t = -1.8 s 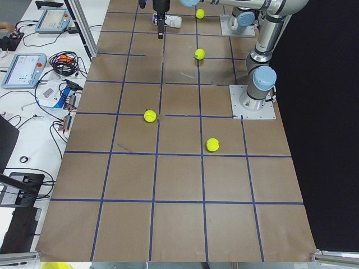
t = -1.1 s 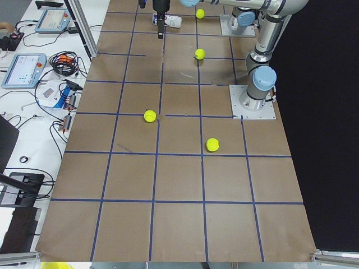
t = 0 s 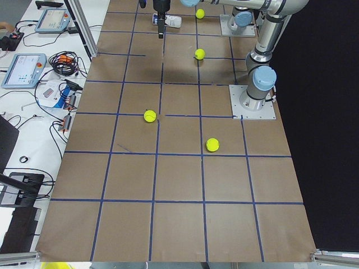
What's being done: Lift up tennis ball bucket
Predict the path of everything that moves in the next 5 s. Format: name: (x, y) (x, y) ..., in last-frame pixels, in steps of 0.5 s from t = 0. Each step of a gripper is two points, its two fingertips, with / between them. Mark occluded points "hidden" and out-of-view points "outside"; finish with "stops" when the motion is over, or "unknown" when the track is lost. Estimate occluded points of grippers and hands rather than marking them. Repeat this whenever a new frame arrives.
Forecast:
white and blue tennis ball can: (167, 21) (167, 21) (167, 21) (166, 20) (164, 20) (159, 19) (152, 22) (143, 32) (138, 42) (140, 47) (142, 51)
robot's right gripper: (164, 7)/outside (166, 17)/(168, 10) (165, 23)/(167, 16) (165, 24)/(167, 19) (163, 21)/(164, 17) (156, 20)/(156, 15) (152, 29)/(148, 24) (145, 37)/(138, 34) (144, 43)/(136, 41) (146, 47)/(137, 45) (148, 46)/(135, 43)

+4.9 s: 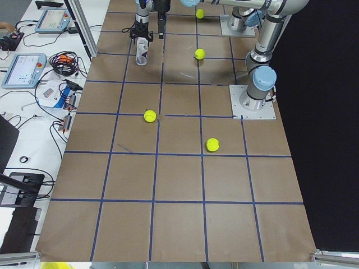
white and blue tennis ball can: (142, 51) (142, 51) (141, 50) (141, 50) (141, 50) (141, 50) (141, 50) (139, 45) (137, 40) (136, 44) (136, 54)
robot's left gripper: (161, 39)/(161, 28) (161, 39)/(161, 28) (155, 48)/(155, 36) (146, 63)/(146, 50) (141, 64)/(140, 50) (141, 62)/(140, 49) (143, 57)/(140, 47) (143, 44)/(143, 43) (139, 35)/(139, 34) (135, 38)/(134, 37) (139, 44)/(139, 43)
robot's right gripper: (148, 46)/(135, 44) (147, 44)/(134, 40) (144, 33)/(135, 26) (148, 9)/(144, 1) (160, 0)/outside outside outside outside outside outside outside

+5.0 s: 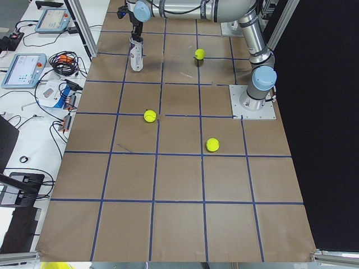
robot's left gripper: (139, 44)/(139, 43) (136, 46)/(139, 42) (134, 37)/(138, 28) (142, 27)/(146, 17) (157, 34)/(159, 23) (165, 40)/(166, 29) (164, 41)/(164, 30) stops

